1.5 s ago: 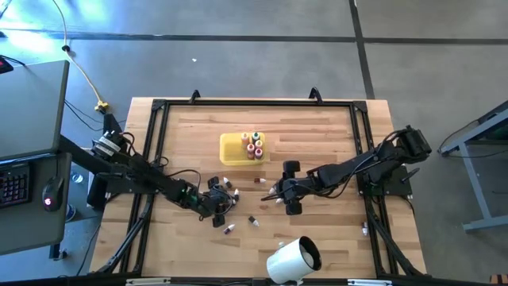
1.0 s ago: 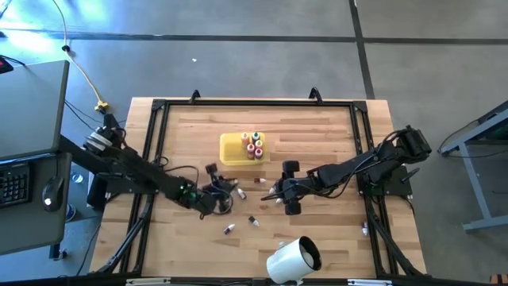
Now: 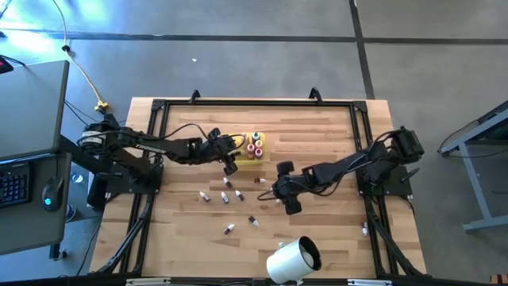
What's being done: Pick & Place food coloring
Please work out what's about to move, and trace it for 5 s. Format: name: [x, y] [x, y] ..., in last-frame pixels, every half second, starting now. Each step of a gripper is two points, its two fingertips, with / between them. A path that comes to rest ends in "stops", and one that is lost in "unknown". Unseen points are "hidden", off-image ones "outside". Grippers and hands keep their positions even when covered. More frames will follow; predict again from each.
olive food coloring bottle: [272, 190] [264, 185] [256, 180] [249, 176] hidden hidden [240, 152] stops
red food coloring bottle: [204, 196] [204, 196] [204, 196] [204, 196] [204, 196] [204, 196] [204, 196] hidden hidden hidden [236, 158]
robot's left gripper: [236, 144]/[239, 151] [236, 144]/[240, 152] [237, 146]/[240, 154] [234, 136]/[238, 144] [230, 134]/[233, 143] [229, 143]/[231, 152] [211, 184]/[208, 194] [205, 195]/[202, 204] [205, 192]/[203, 201] [212, 192]/[211, 195] [235, 150]/[236, 155]
robot's right gripper: [276, 196]/[274, 185] [275, 191]/[273, 182] [272, 190]/[272, 186] [251, 166]/[251, 162] [239, 154]/[239, 150] [237, 154]/[237, 146] [244, 183]/[243, 174] [246, 192]/[245, 183] [245, 192]/[245, 182] [259, 185]/[259, 177] [287, 173]/[289, 166]

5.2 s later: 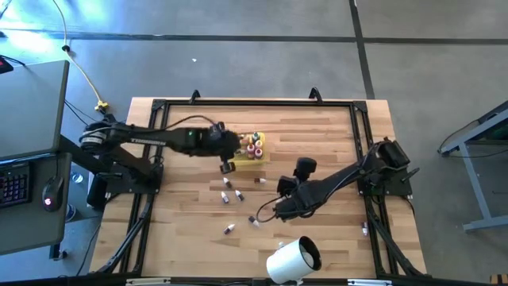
robot's left gripper: [235, 145]/[236, 149] [235, 141]/[236, 145] [236, 137]/[239, 145] [233, 134]/[236, 143] [216, 153]/[220, 163] [214, 162]/[218, 171] stops
robot's right gripper: [293, 177]/[296, 170] [300, 187]/[302, 180] [308, 197]/[309, 190] [319, 193]/[321, 186] [320, 205]/[321, 198] [355, 214]/[361, 209] [362, 222]/[369, 219] [357, 225]/[363, 221] [364, 229]/[370, 224] [364, 229]/[370, 224] [359, 228]/[364, 223]

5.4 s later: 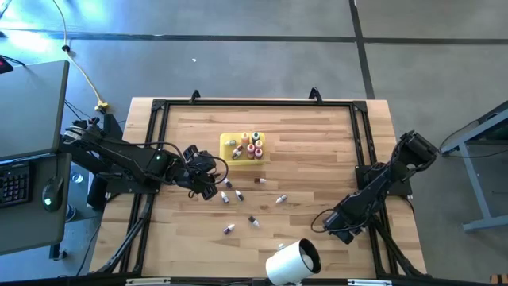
dark food coloring bottle: [364, 228] hidden [264, 160] [251, 156] [238, 152] [225, 148] stops
blue food coloring bottle: [239, 195] [239, 195] [239, 195] [239, 195] [239, 195] [239, 195] [246, 202] [254, 208] stops
robot's left gripper: [216, 165]/[220, 174] [216, 164]/[220, 173] [216, 164]/[221, 173] [216, 164]/[220, 173] [216, 170]/[220, 179] [218, 184]/[220, 193] [231, 196]/[229, 205] [236, 196]/[235, 205] [241, 193]/[242, 203] [241, 191]/[242, 200] [243, 194]/[244, 197]
robot's right gripper: [359, 225]/[363, 222] [340, 205]/[342, 201] [264, 164]/[265, 160] [235, 152]/[236, 148] [232, 151]/[234, 144] [253, 160]/[255, 150] [271, 175]/[273, 165] [276, 195]/[277, 185] [271, 197]/[271, 187] stops

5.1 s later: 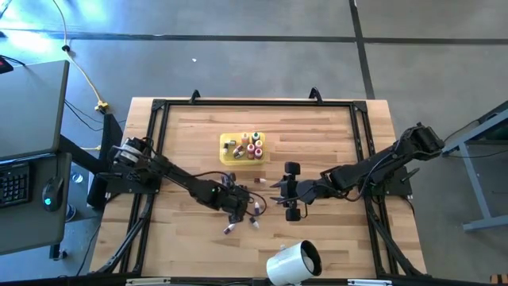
purple food coloring bottle: [229, 229] [229, 229] [229, 229] [229, 229] [229, 229] [229, 229] [229, 229] [229, 229] [229, 229] hidden [233, 209]
robot's left gripper: [243, 193]/[244, 196] [235, 157]/[236, 161] [233, 146]/[234, 150] [236, 145]/[239, 154] [229, 145]/[233, 155] [228, 194]/[232, 206] [229, 216]/[232, 226] [229, 221]/[231, 231] [231, 222]/[234, 232] [230, 221]/[229, 232] [231, 218]/[230, 224]

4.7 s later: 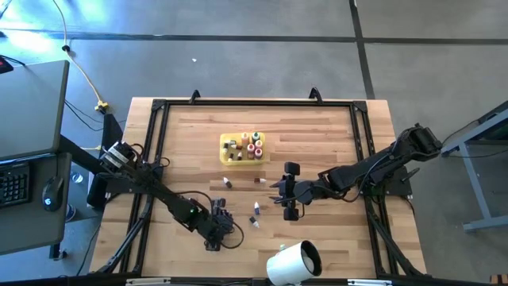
purple food coloring bottle: hidden [233, 209] hidden hidden hidden hidden [240, 154] [240, 153] hidden hidden hidden
brown food coloring bottle: [260, 180] [260, 180] [260, 180] [260, 180] [260, 180] [260, 180] [259, 181] [256, 183] [230, 161] [236, 146] hidden
robot's left gripper: [230, 221]/[228, 230] [234, 207]/[234, 211] [236, 153]/[238, 156] [243, 151]/[245, 156] [246, 149]/[248, 159] [209, 153]/[212, 163] [208, 170]/[212, 178] [215, 181]/[219, 189] stops
robot's right gripper: [270, 197]/[270, 187] [270, 197]/[270, 187] [270, 197]/[270, 187] [270, 197]/[270, 188] [270, 196]/[270, 186] [258, 189]/[259, 181] [260, 183]/[261, 175] [258, 185]/[258, 180] [232, 166]/[233, 162] [240, 143]/[240, 140] [239, 148]/[240, 144]

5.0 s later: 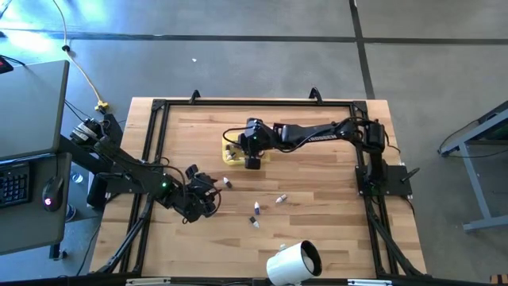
black food coloring bottle: [227, 183] [227, 183] [227, 183] hidden hidden hidden hidden hidden hidden [246, 156] [246, 156]
robot's left gripper: [218, 181]/[222, 190] [218, 183]/[222, 191] [222, 183]/[222, 192] [227, 176]/[226, 184] [227, 179]/[225, 187] [227, 182]/[226, 185] [239, 149]/[239, 153] [234, 143]/[235, 150] [233, 148]/[234, 157] [227, 152]/[229, 161] [229, 151]/[231, 160]
robot's right gripper: [239, 148]/[240, 144] [237, 153]/[238, 144] [253, 180]/[251, 170] [279, 184]/[278, 173] [280, 185]/[279, 174] [279, 185]/[279, 174] [279, 183]/[278, 172] [278, 180]/[278, 169] [278, 194]/[276, 184] [285, 202]/[282, 193] [285, 201]/[283, 192]

